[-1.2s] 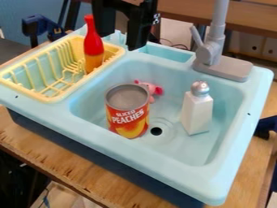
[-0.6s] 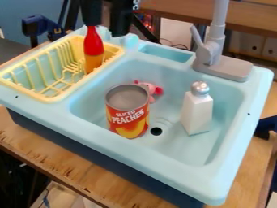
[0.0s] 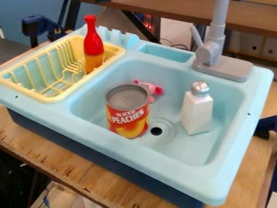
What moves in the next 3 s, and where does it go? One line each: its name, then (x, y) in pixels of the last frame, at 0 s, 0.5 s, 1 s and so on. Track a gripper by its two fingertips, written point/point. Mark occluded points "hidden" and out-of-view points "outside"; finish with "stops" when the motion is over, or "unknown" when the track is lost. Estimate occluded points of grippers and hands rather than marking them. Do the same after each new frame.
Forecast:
red and orange bottle: (94, 51) (94, 51) (94, 51) (94, 51) (81, 56) (65, 63) (49, 69)
black robot gripper: outside (71, 8)/(94, 17) (78, 20)/(96, 28) (81, 28)/(93, 32) (68, 35)/(79, 38) (50, 41)/(62, 44) (33, 48)/(46, 49)

